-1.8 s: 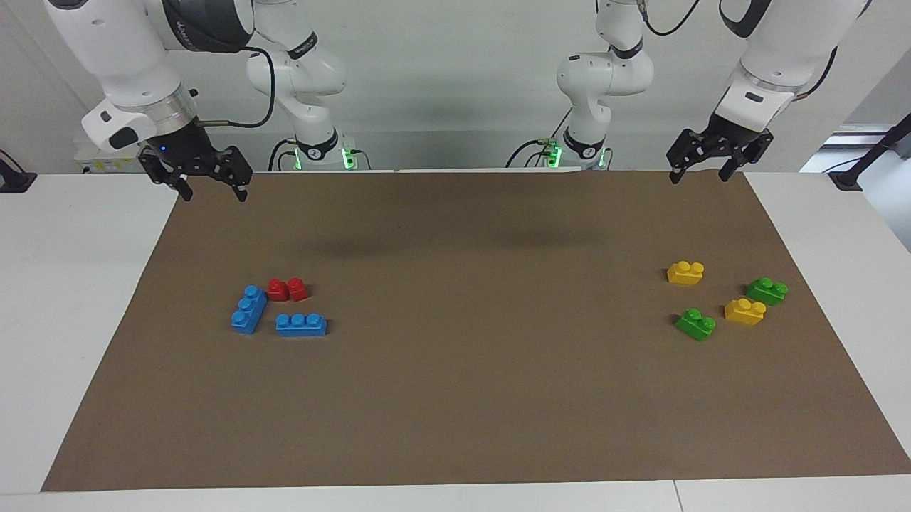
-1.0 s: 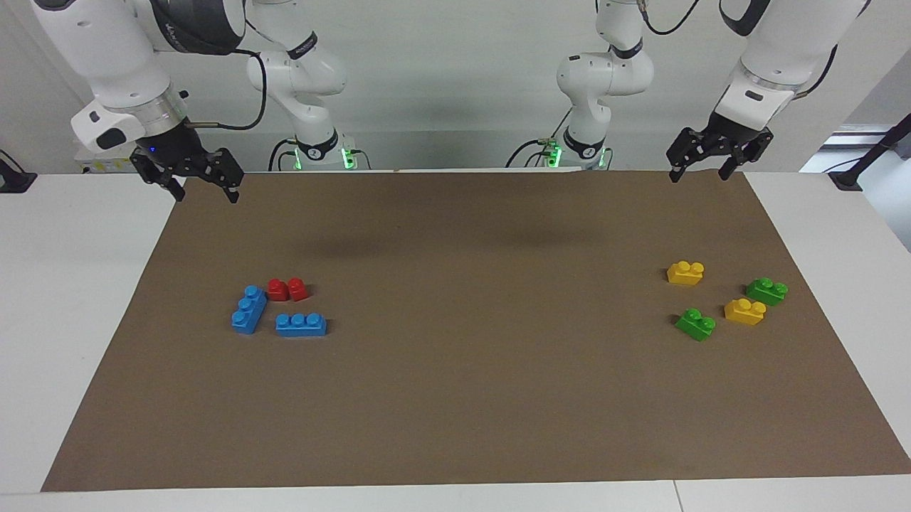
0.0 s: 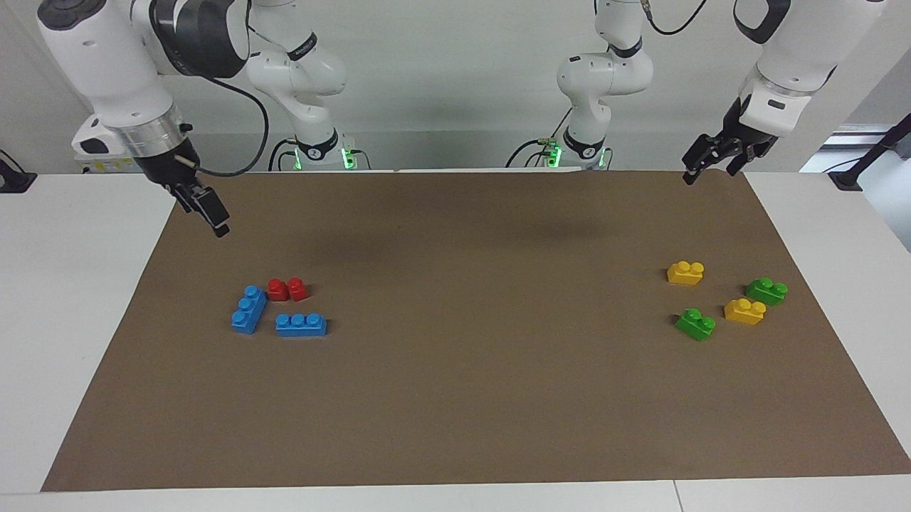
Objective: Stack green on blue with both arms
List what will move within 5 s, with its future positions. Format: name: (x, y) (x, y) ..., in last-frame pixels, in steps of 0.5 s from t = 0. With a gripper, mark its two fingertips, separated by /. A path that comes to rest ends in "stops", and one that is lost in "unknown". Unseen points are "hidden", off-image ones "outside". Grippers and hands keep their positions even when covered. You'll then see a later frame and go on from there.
robot's left gripper: (691, 180)/(731, 172) (692, 197)/(724, 182) (698, 226)/(724, 207) (700, 270)/(720, 247) (701, 297)/(717, 272) (702, 321)/(715, 293) (708, 335)/(718, 306) (699, 340)/(707, 311) (703, 341)/(709, 311) (703, 340)/(708, 316) (701, 338)/(705, 321)
robot's right gripper: (193, 211)/(222, 233) (226, 246)/(229, 280) (249, 277)/(242, 314) (264, 283)/(256, 322) (276, 288)/(267, 326) (281, 293)/(270, 330) (284, 298)/(271, 334) (288, 303)/(274, 337) stops

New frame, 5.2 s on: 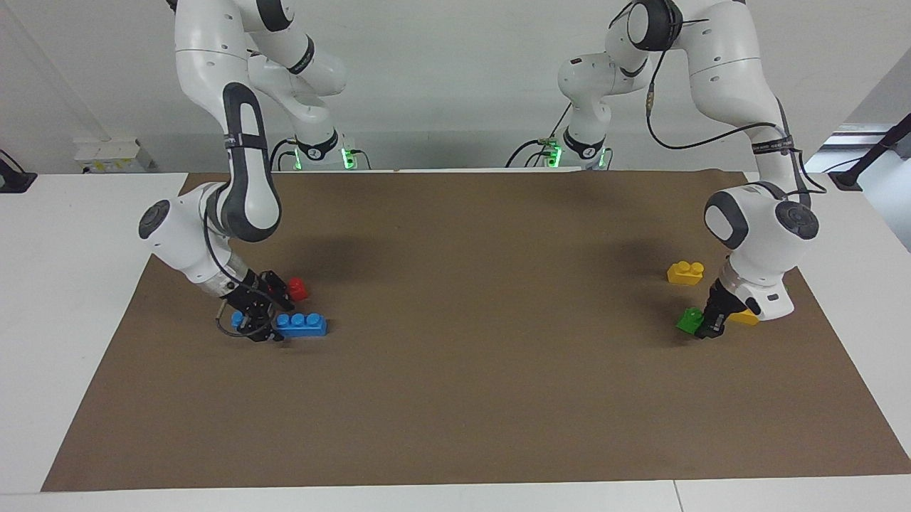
long blue brick: (300, 324) (300, 324) (300, 323) (302, 322) (323, 309) (393, 288) (428, 276) (447, 269) (452, 271) stops
small green brick: (695, 324) (695, 323) (692, 305) (675, 287) (663, 273) (638, 272) (586, 265) (537, 257) (502, 249) (479, 245) (470, 253)
robot's left gripper: (702, 336)/(705, 325) (701, 337)/(704, 326) (700, 318)/(703, 307) (682, 303)/(684, 292) (674, 287)/(674, 275) (650, 286)/(647, 273) (599, 279)/(595, 267) (544, 268)/(541, 255) (512, 260)/(509, 249) (488, 256)/(485, 246) (482, 266)/(479, 255)
robot's right gripper: (291, 311)/(281, 339) (291, 316)/(284, 337) (290, 321)/(286, 333) (289, 323)/(285, 336) (305, 311)/(303, 325) (383, 287)/(383, 301) (420, 273)/(421, 285) (433, 269)/(434, 281) (437, 271)/(437, 282) stops

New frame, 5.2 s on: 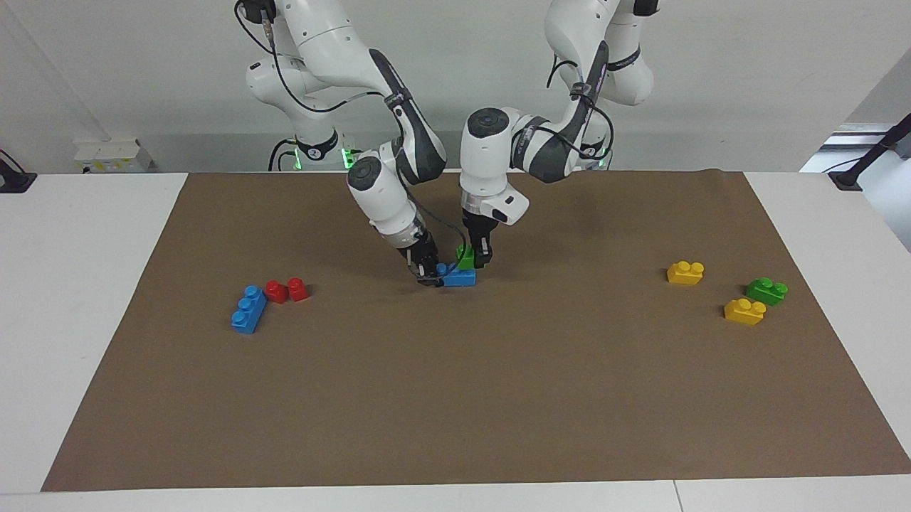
robot's left gripper: (479, 268)/(476, 258) (471, 270)/(469, 260) (470, 272)/(468, 261) (469, 275)/(467, 265) (470, 280)/(466, 257) (484, 270)/(480, 242) (507, 271)/(505, 242) (553, 268)/(554, 238) (615, 261)/(618, 230) (656, 239)/(669, 211) (663, 220)/(695, 201)
robot's right gripper: (441, 275)/(441, 286) (441, 275)/(441, 286) (441, 275)/(441, 286) (441, 275)/(441, 285) (441, 275)/(441, 286) (436, 269)/(436, 292) (431, 270)/(429, 296) (412, 274)/(407, 304) (367, 263)/(370, 295) (290, 248)/(317, 267) (247, 209)/(291, 211)

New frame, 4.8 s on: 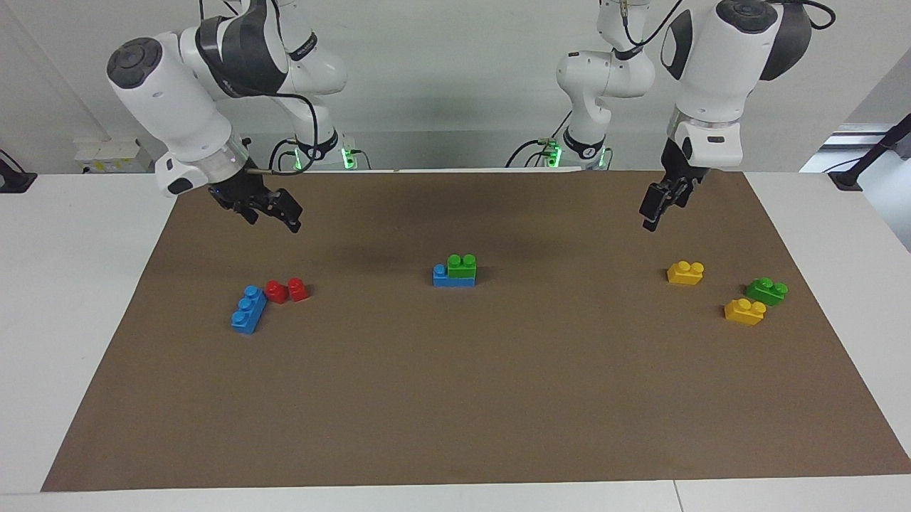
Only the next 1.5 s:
robot's left gripper: (652, 228)/(679, 206) (686, 211)/(726, 199) (681, 197)/(726, 195) (681, 197)/(728, 197)
robot's right gripper: (257, 222)/(296, 230) (221, 203)/(269, 201) (200, 194)/(251, 193) (197, 196)/(248, 194)

